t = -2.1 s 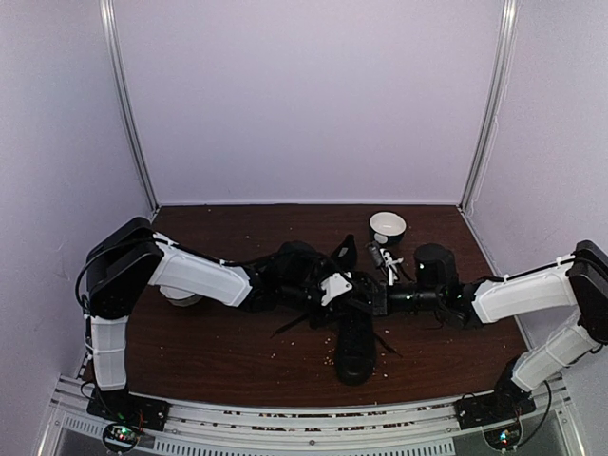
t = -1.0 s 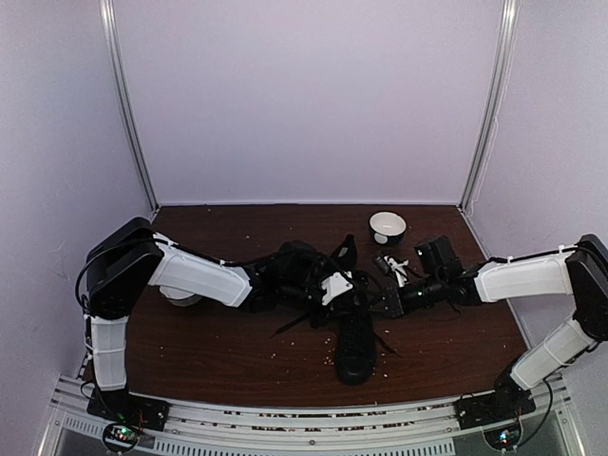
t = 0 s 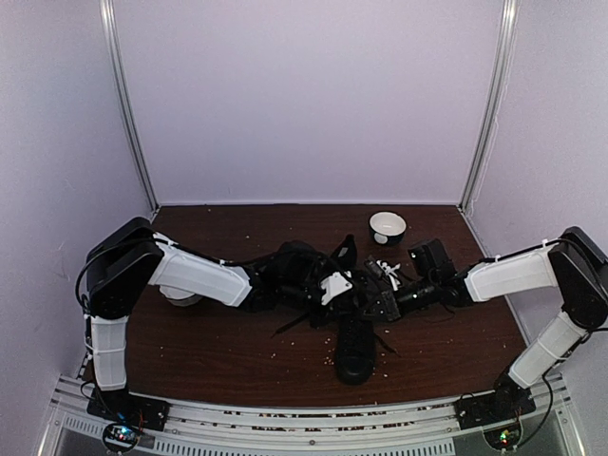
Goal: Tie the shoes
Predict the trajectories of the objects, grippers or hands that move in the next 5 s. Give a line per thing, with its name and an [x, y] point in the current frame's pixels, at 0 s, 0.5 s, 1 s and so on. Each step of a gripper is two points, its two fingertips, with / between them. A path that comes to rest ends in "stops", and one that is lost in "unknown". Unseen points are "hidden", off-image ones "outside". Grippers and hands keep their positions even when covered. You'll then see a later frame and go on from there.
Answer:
robot's left gripper: [357, 312]/[357, 312] [356, 310]/[356, 310] [355, 308]/[355, 309] [357, 311]/[357, 311] [356, 310]/[356, 310] [358, 308]/[358, 308] [360, 305]/[360, 305] [358, 304]/[358, 304] [361, 305]/[361, 305] [355, 292]/[358, 310] [361, 293]/[364, 315]
robot's right gripper: [357, 317]/[357, 316] [355, 314]/[355, 314] [360, 304]/[360, 304] [358, 312]/[359, 312] [357, 309]/[357, 309] [358, 313]/[359, 313] [356, 311]/[358, 310] [356, 308]/[356, 308] [363, 307]/[363, 307] [366, 311]/[366, 311] [366, 311]/[366, 311]

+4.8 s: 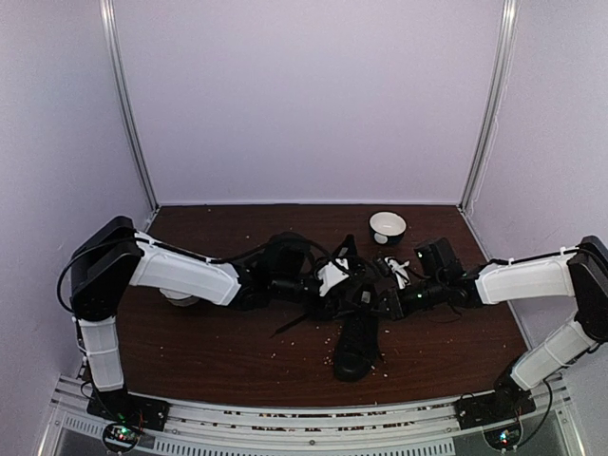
robot's left gripper: [358, 288]/[361, 309] [355, 303]/[355, 326] [366, 302]/[367, 312] [360, 297]/[360, 297] [357, 299]/[357, 299] [359, 304]/[359, 304] stops
robot's right gripper: [366, 311]/[366, 311] [366, 311]/[366, 311] [366, 311]/[366, 311] [369, 314]/[369, 314] [376, 315]/[376, 315] [386, 317]/[386, 317] [377, 310]/[379, 310] [372, 311]/[374, 311] [369, 314]/[371, 314] [367, 316]/[371, 315] [365, 320]/[370, 318]

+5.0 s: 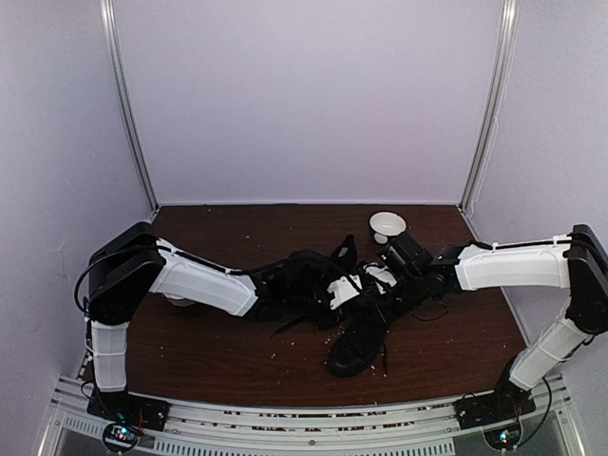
black lace-up shoe: [364, 332] [364, 332] [370, 332] [376, 332] [376, 333] stops
robot's left gripper: [359, 307]/[359, 307] [359, 306]/[359, 306] [361, 304]/[361, 304] [366, 302]/[366, 302] [365, 312]/[365, 312] [365, 304]/[365, 304] [364, 307]/[364, 307] [364, 324]/[364, 324] [372, 330]/[372, 330] [376, 300]/[376, 300] [374, 293]/[374, 293]
robot's right gripper: [366, 320]/[370, 318] [370, 318]/[370, 318] [379, 309]/[379, 309] [385, 307]/[385, 307] [385, 307]/[386, 307] [392, 299]/[400, 298] [426, 309]/[436, 309] [404, 313]/[411, 313] [385, 303]/[392, 303] [381, 299]/[386, 298] [379, 304]/[384, 302]

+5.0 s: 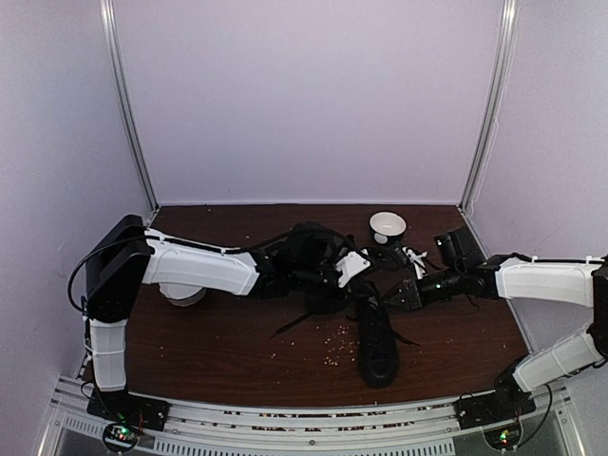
robot's left gripper: [374, 293]/[374, 293] [370, 295]/[370, 295] [368, 292]/[368, 292] [362, 292]/[363, 297] [362, 279]/[359, 309] [378, 294]/[370, 324] [379, 304]/[376, 315] [376, 308]/[376, 308] [376, 300]/[370, 323] [378, 302]/[375, 313] [380, 303]/[379, 307]
robot's right gripper: [379, 304]/[383, 302] [374, 312]/[376, 310] stops

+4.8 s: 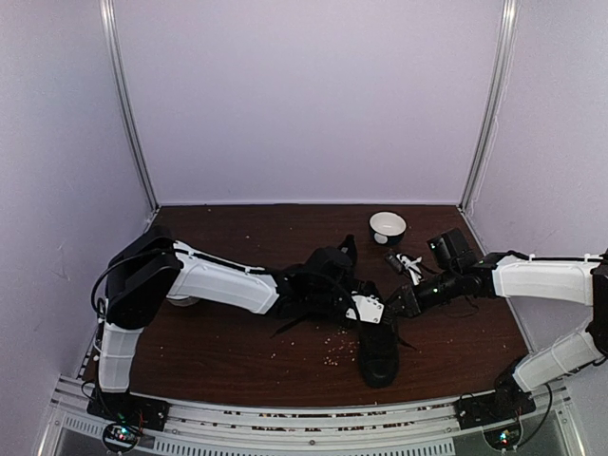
robot's left gripper: [379, 304]/[377, 309] [378, 304]/[378, 304] [378, 300]/[371, 322] [382, 311]/[379, 319] [381, 308]/[380, 312] [381, 306]/[381, 306] [381, 306]/[381, 306] [379, 305]/[379, 305] stops
robot's right gripper: [380, 312]/[380, 312] [381, 311]/[381, 311] [382, 311]/[382, 311] [382, 311]/[382, 311] [382, 313]/[382, 313] [379, 312]/[382, 311] [385, 300]/[386, 301] [379, 307]/[380, 307] [376, 308]/[378, 308] [374, 310]/[376, 310] [379, 313]/[379, 313]

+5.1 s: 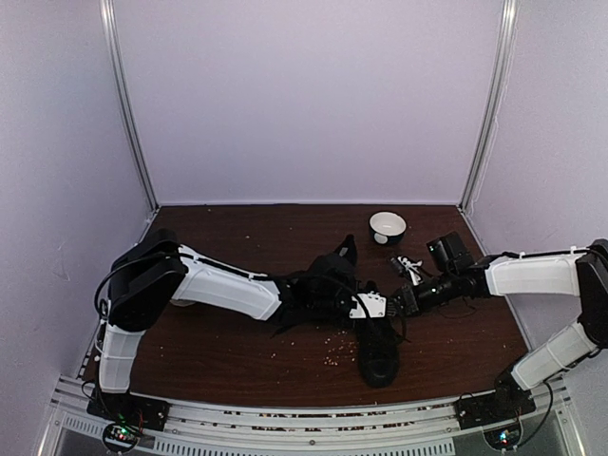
robot's left gripper: [376, 301]/[375, 308] [373, 301]/[373, 308] [382, 292]/[382, 302] [383, 294]/[382, 306] [375, 292]/[371, 326] [356, 312]/[354, 324] [358, 347]/[354, 359] [353, 335]/[347, 354] [352, 292]/[350, 325] [359, 295]/[358, 318] [357, 308]/[356, 315]
robot's right gripper: [380, 313]/[380, 313] [384, 313]/[386, 313] [385, 311]/[386, 311] [382, 307]/[384, 308] [391, 296]/[394, 296] [404, 306]/[407, 307] [389, 318]/[391, 318] [392, 315]/[401, 315] [386, 328]/[395, 324] [382, 330]/[391, 325] [384, 330]/[385, 330]

